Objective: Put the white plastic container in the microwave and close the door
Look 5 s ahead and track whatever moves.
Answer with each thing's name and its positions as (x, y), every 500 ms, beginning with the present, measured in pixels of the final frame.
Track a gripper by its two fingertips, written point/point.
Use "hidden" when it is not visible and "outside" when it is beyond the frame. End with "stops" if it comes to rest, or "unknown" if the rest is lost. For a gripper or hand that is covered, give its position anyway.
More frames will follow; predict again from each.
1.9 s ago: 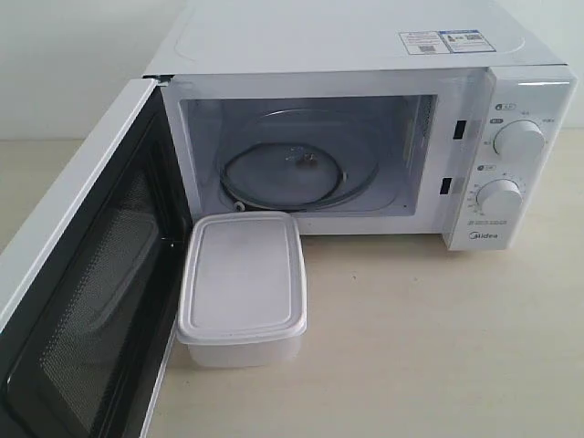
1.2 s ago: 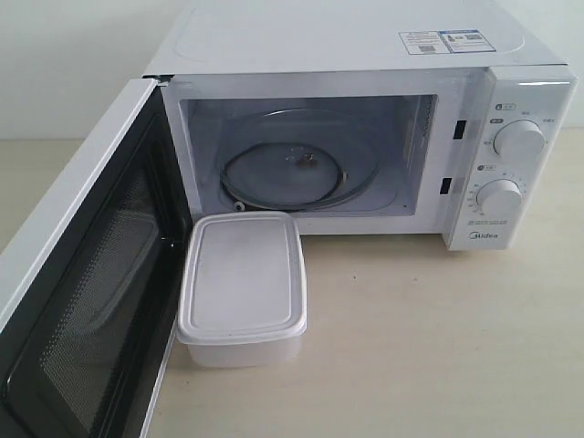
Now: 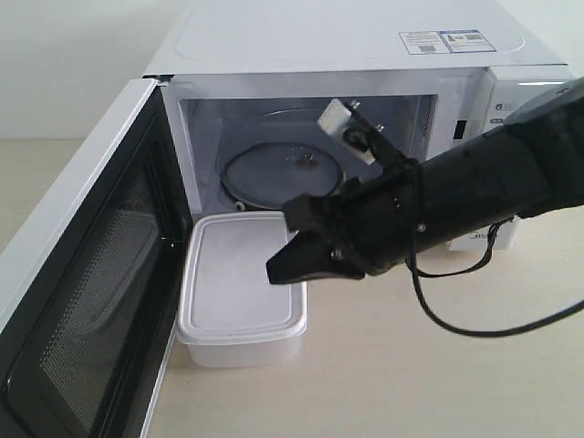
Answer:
white plastic container: (243, 287) (243, 287) (243, 287) (242, 288) (239, 289) (236, 289) (234, 286) (235, 277) (253, 276) (265, 339) (279, 308)
robot's right gripper: (272, 274)/(272, 274) (301, 256)/(301, 256) (291, 247)/(319, 262) (283, 247)/(314, 262) (272, 252)/(301, 270) (273, 263)/(295, 276) (279, 264)/(289, 272) (295, 247)/(300, 250) (327, 244)/(333, 247) (351, 312)/(357, 314) (361, 305)/(369, 308)

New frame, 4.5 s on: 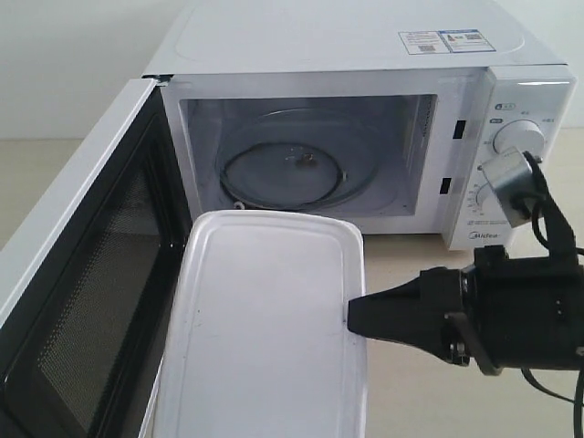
white plastic container: (265, 339) (279, 308) (293, 278) (303, 246) (299, 211) (295, 177) (291, 152) (287, 151) (295, 154) stops
robot's right gripper: (351, 312)/(357, 314) (361, 305)/(369, 308) (368, 265)/(377, 270) (366, 257)/(372, 264) (339, 231)/(343, 239) (328, 196)/(331, 204) (317, 164)/(320, 171) (312, 161)/(315, 169) (307, 151)/(320, 179) (281, 198)/(281, 197) (289, 178)/(290, 178)

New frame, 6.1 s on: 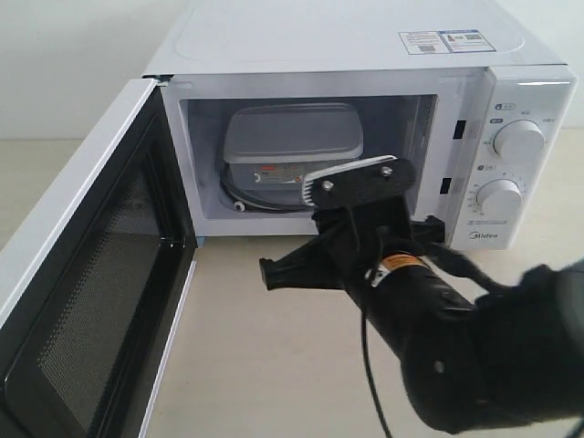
robot's right gripper: (320, 216)/(321, 215) (318, 320)/(319, 320) (310, 339)/(310, 339) (419, 238)/(419, 238) outside outside outside outside stops

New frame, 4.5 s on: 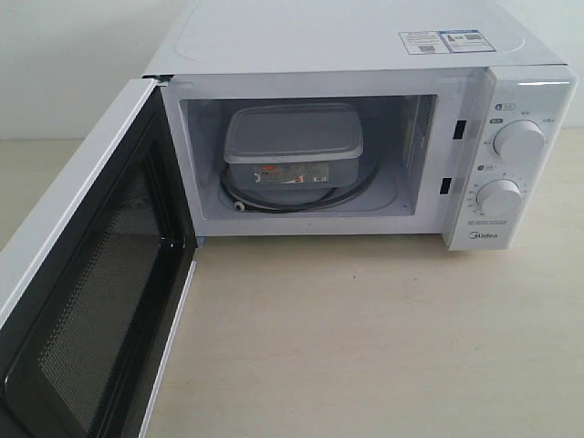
white microwave door: (93, 290) (93, 290) (93, 290) (93, 290) (93, 290) (100, 293) (253, 263) (326, 201) (322, 185) stops
robot's left gripper: outside outside outside outside outside outside (165, 174)/(165, 177) (214, 98)/(215, 100) (214, 103)/(216, 105) (199, 98)/(200, 100) (132, 69)/(134, 71)

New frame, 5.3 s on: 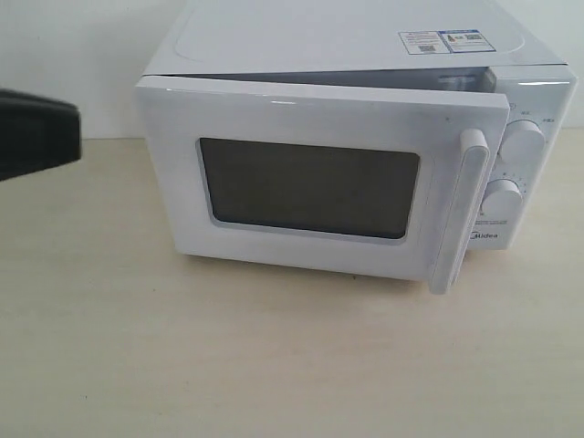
robot's left gripper: (41, 107)/(43, 109) outside outside outside outside outside outside stops
robot's right gripper: outside outside outside outside (417, 47)/(417, 48) outside (459, 240)/(460, 240) (312, 198)/(312, 198) (359, 157)/(359, 157) (387, 128)/(388, 128) (411, 136)/(412, 136)

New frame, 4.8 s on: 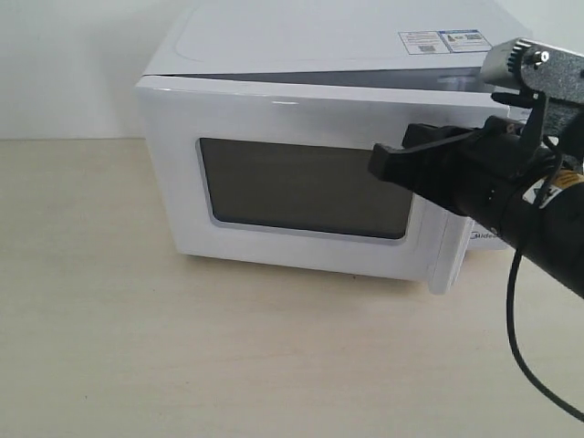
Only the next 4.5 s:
white microwave door: (321, 182) (317, 173) (315, 168) (312, 165) stops
robot's right gripper: (408, 136)/(408, 136) (414, 137)/(415, 137) (409, 125)/(409, 125) (415, 118)/(416, 118) (413, 126)/(413, 126) (403, 178)/(404, 178) stops

